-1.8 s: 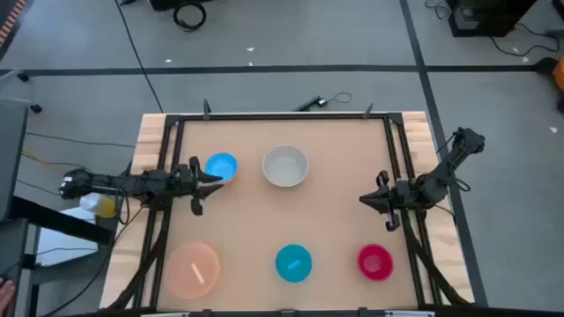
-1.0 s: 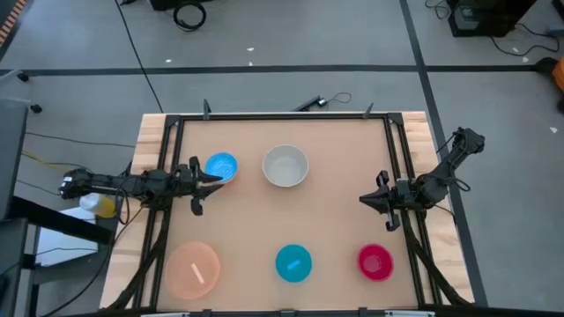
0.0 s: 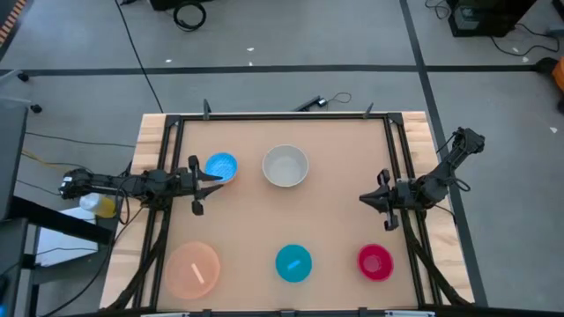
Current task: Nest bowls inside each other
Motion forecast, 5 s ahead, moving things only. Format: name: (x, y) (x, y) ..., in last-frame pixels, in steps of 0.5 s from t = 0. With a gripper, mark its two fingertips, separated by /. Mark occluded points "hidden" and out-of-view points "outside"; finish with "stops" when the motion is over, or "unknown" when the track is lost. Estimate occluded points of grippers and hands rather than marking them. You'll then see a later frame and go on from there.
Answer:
robot's left gripper: (223, 179)/(223, 186) (222, 176)/(223, 183) (220, 172)/(220, 178) (228, 200)/(228, 206) (218, 229)/(218, 238) (208, 244)/(208, 253) (233, 212)/(234, 221) (268, 147)/(273, 154) (273, 153)/(277, 159) stops
robot's right gripper: (360, 199)/(360, 197) (369, 161)/(370, 160) (356, 157)/(357, 156) (342, 156)/(344, 153) (335, 161)/(341, 153) (333, 164)/(338, 155) (331, 161)/(336, 153) stops

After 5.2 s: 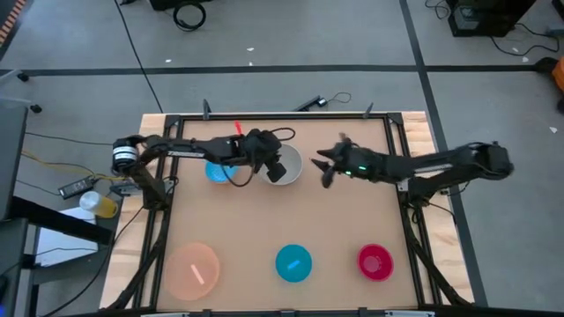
grey bowl: (280, 165) (281, 164) (283, 178) (271, 181) (268, 181) (253, 194) (215, 223) (184, 260) (183, 271) (188, 271) (193, 272)
robot's left gripper: (277, 151)/(280, 154) (258, 158)/(261, 162) (249, 170)/(252, 173) (251, 165)/(256, 171) (254, 159)/(261, 167) (257, 165)/(257, 166) (219, 183)/(219, 183) (194, 237)/(194, 237) (193, 249)/(193, 249) (201, 249)/(201, 250) (198, 249)/(197, 258)
robot's right gripper: (311, 159)/(316, 151) (298, 158)/(304, 151) (288, 159)/(288, 159) (277, 159)/(277, 158) (274, 157)/(275, 156) (273, 163)/(273, 162) (280, 162)/(285, 152) (289, 159)/(295, 148) stops

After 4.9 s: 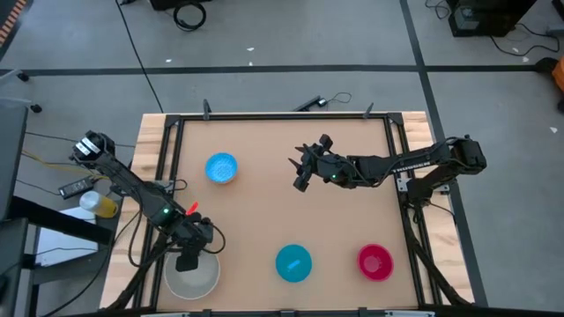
teal bowl: (293, 263) (293, 263) (293, 263) (293, 263) (293, 263) (289, 265) (279, 270) (215, 261) (200, 270) (201, 262) (202, 254)
robot's left gripper: (200, 249)/(199, 256) (190, 239)/(190, 250) (214, 211)/(216, 223) (243, 194)/(246, 205) (240, 203)/(243, 215) (231, 211)/(234, 223) (219, 211)/(223, 223) (210, 202)/(213, 213) (207, 202)/(210, 214) (204, 210)/(207, 221) (192, 229)/(197, 239)
robot's right gripper: (289, 159)/(295, 149) (292, 159)/(298, 149) (308, 189)/(310, 179) (316, 233)/(320, 225) (301, 253)/(306, 245) (301, 256)/(306, 247) (283, 256)/(283, 255) (217, 243)/(217, 243) (199, 251)/(199, 251) (201, 247)/(201, 247) (203, 238)/(203, 238)

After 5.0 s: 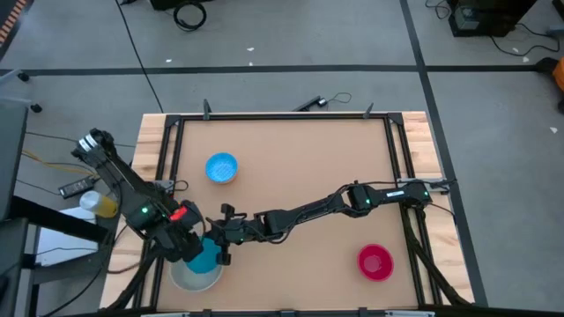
teal bowl: (202, 254) (199, 260) (196, 266) (197, 265) stops
robot's left gripper: (192, 229)/(197, 239) (191, 242)/(191, 243) (194, 248)/(194, 248) (196, 244)/(198, 250) (195, 235)/(198, 243) (203, 232)/(206, 241) (211, 231)/(214, 240) (217, 223)/(220, 233) (216, 205)/(220, 214) (218, 196)/(223, 204) (219, 196)/(224, 204)
robot's right gripper: (203, 238)/(203, 238) (200, 240)/(200, 238) (200, 250)/(201, 236) (212, 256)/(212, 242) (230, 251)/(231, 237) (272, 231)/(276, 218) (309, 232)/(316, 222) (315, 230)/(321, 223) (256, 184)/(262, 179) (231, 164)/(238, 160) (233, 166)/(239, 162)

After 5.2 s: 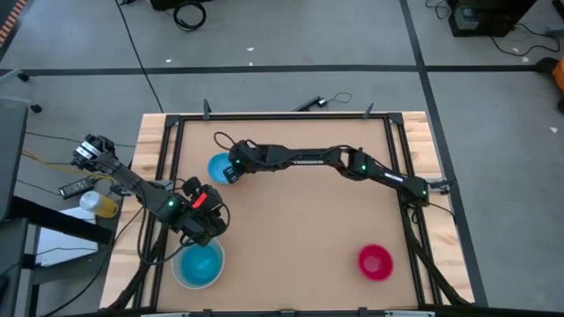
light blue patterned bowl: (223, 168) (229, 182) (224, 198) (217, 214) (195, 240) (194, 265) stops
magenta bowl: (375, 262) (375, 262) (375, 262) (375, 262) (375, 262) (375, 262) (375, 262) (375, 262) (375, 262) (373, 261) (331, 235)
robot's left gripper: (219, 196)/(224, 204) (212, 199)/(217, 206) (212, 204)/(217, 212) (213, 199)/(213, 200) (189, 227)/(189, 227) (197, 250)/(197, 250) (196, 247)/(197, 253) (196, 236)/(198, 247) (211, 217)/(213, 228) (218, 214)/(221, 226) (219, 212)/(222, 224)
robot's right gripper: (234, 166)/(238, 163) (238, 168)/(238, 168) (228, 198)/(229, 198) (226, 201)/(227, 199) (253, 193)/(259, 183) (257, 193)/(265, 182) (265, 194)/(272, 183) (300, 218)/(304, 208) (345, 244)/(347, 236) (374, 251)/(377, 246) (367, 252)/(367, 252)

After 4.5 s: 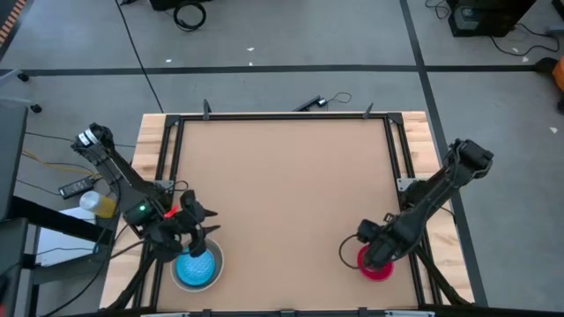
magenta bowl: (375, 262) (334, 237) (293, 211) (248, 195) (241, 206) (219, 232) (197, 258) stops
robot's left gripper: (218, 215)/(221, 226) (219, 212)/(222, 224) (225, 205)/(229, 216) (230, 187)/(235, 198) (233, 194)/(233, 195) (196, 230)/(196, 230) (184, 246)/(184, 247) (187, 247)/(187, 257) (200, 218)/(202, 228) (229, 200)/(232, 210) (229, 179)/(231, 190)
robot's right gripper: (374, 251)/(377, 245) (369, 252)/(369, 251) (306, 216)/(306, 216) (261, 203)/(261, 203) (257, 211)/(258, 210) (263, 210)/(267, 202) (265, 210)/(268, 202) (265, 208)/(269, 200) (273, 203)/(277, 196) (277, 212)/(278, 208) (305, 188)/(305, 188)

